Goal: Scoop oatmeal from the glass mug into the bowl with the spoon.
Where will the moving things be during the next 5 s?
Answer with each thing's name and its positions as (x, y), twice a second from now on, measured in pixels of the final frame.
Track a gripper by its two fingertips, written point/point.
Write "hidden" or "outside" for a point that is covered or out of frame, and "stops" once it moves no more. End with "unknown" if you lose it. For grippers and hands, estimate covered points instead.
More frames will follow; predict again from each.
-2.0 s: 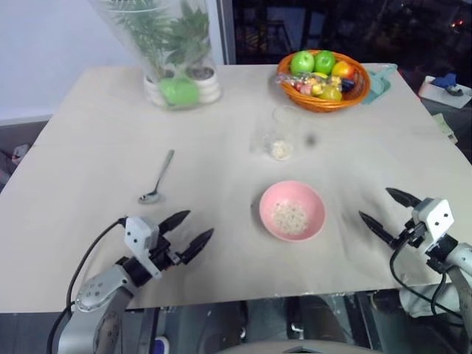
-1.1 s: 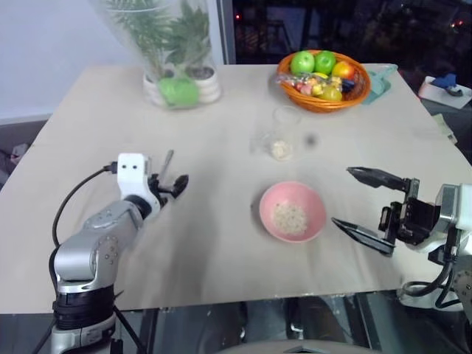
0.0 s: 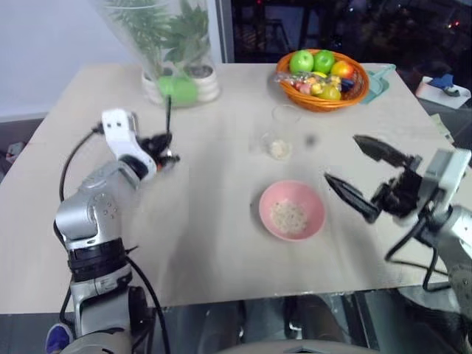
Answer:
metal spoon: (167, 134) (245, 102) (270, 124) (295, 142) (324, 151) (348, 128) (353, 124) (351, 127) (351, 127) (348, 130) (322, 116)
glass mug: (282, 134) (282, 134) (282, 134) (282, 134) (282, 134) (285, 133) (277, 140) (282, 141) (282, 137) (260, 135) (241, 141)
left gripper: (165, 136)/(172, 135) (242, 103)/(245, 108) (240, 116)/(247, 122) (231, 124)/(244, 131) (232, 133)/(249, 141) (249, 136)/(269, 141) (257, 131)/(267, 134) (260, 125)/(264, 128) (257, 128)/(262, 129) (234, 124)/(238, 126) (215, 124)/(220, 127)
right gripper: (324, 173)/(353, 136) (256, 108)/(280, 92) (276, 118)/(293, 108) (307, 128)/(317, 122) (343, 131)/(347, 128) (371, 109)/(376, 106) (376, 105)/(380, 102) (372, 108)/(377, 105) (371, 108)/(375, 105) (368, 111)/(372, 108) (341, 95)/(345, 92)

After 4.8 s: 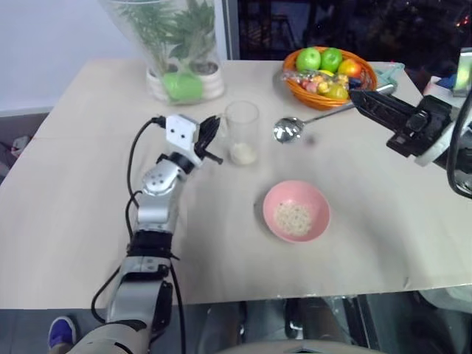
metal spoon: (329, 114) (311, 119) (313, 118) (314, 119) (315, 121) (302, 106) (290, 133) (281, 134) (290, 133) (303, 135) (319, 139)
glass mug: (241, 133) (241, 153) (239, 161) (240, 159) (241, 157) (244, 139) (265, 140) (264, 143) (267, 145) (270, 147) (274, 150)
left gripper: (216, 115)/(221, 118) (215, 138)/(219, 141) (212, 151)/(217, 153) (214, 147)/(219, 149) (216, 142)/(221, 145) (223, 117)/(226, 122) (246, 114)/(249, 118) (246, 116)/(249, 120) (251, 116)/(254, 121) (257, 117)/(259, 122) (263, 120)/(264, 124)
right gripper: (349, 94)/(353, 91) (329, 97)/(333, 94) (331, 97)/(336, 94) (332, 98)/(336, 95) (332, 100)/(337, 97) (319, 83)/(324, 80) (285, 128)/(288, 122) (289, 118)/(294, 114) (301, 116)/(305, 113) (317, 119)/(322, 116) (340, 125)/(344, 123)

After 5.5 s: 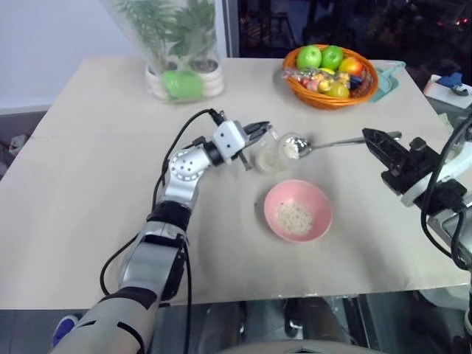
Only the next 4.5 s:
metal spoon: (336, 144) (347, 155) (343, 179) (325, 183) (295, 166) (264, 148) (227, 143) (211, 148) (212, 151) (215, 150)
glass mug: (279, 153) (279, 151) (276, 147) (269, 144) (259, 142) (249, 141) (220, 143) (203, 148) stops
left gripper: (269, 122)/(270, 127) (269, 120)/(271, 126) (265, 116)/(267, 121) (256, 116)/(258, 120) (242, 118)/(244, 122) (228, 121)/(230, 125) (196, 129)/(201, 132) (178, 137)/(186, 141) (177, 160)/(196, 169) (184, 190)/(207, 204)
right gripper: (362, 131)/(367, 129) (373, 145)/(377, 142) (355, 168)/(360, 164) (333, 179)/(341, 169) (317, 173)/(331, 155) (301, 168)/(321, 140) (321, 202)/(343, 162) (334, 219)/(357, 170) (346, 217)/(370, 178) (366, 221)/(387, 190)

